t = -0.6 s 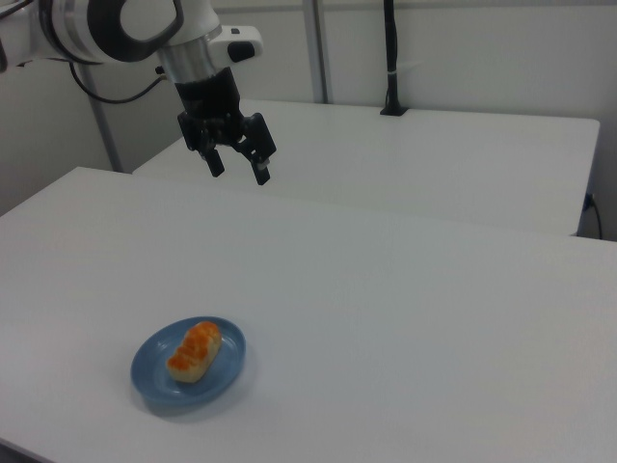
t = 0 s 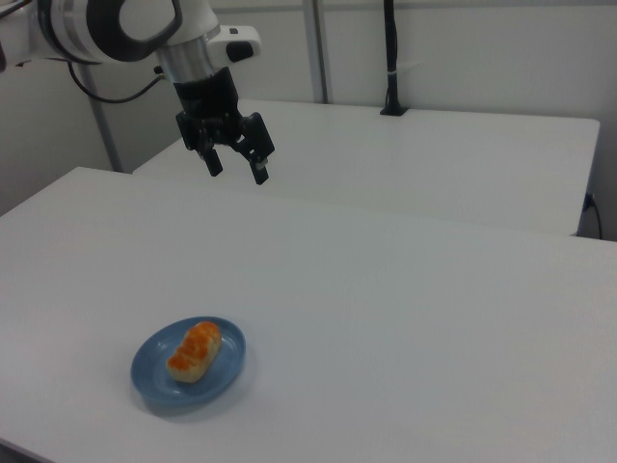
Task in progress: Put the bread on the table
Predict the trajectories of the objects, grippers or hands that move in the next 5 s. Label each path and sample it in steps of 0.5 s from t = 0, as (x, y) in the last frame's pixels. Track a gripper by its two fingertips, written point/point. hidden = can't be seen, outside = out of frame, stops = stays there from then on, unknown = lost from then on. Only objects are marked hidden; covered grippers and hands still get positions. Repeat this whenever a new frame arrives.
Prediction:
gripper: (262, 181)/(220, 175) (261, 183)/(220, 177) (261, 185)/(219, 178) (257, 191)/(215, 184) (234, 207)/(191, 200) (229, 210)/(179, 207) (199, 261)/(147, 255) (204, 307)/(158, 298) (204, 327)/(163, 319) (214, 350)/(175, 341) (201, 351)/(193, 349)

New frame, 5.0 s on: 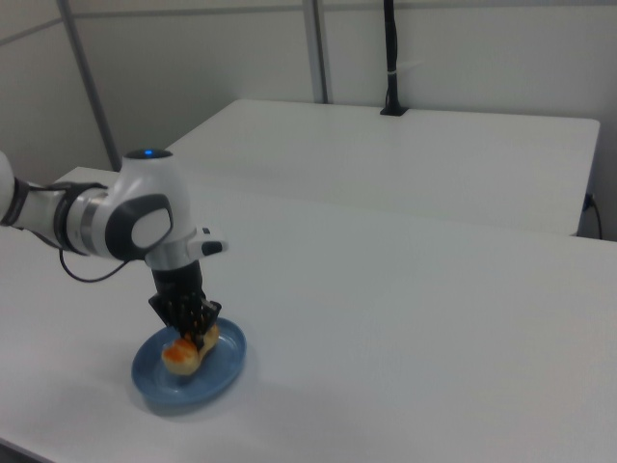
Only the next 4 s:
golden bread roll: (190, 347) (169, 312) (149, 276) (149, 279) (153, 291) (155, 295) stops
gripper: (201, 350)/(192, 348) (170, 271)/(161, 269) (149, 264)/(142, 263) (156, 286)/(149, 285) (166, 294)/(142, 287) (174, 275)/(141, 267) (211, 211)/(178, 201) (251, 184)/(210, 176) (248, 182)/(206, 175)

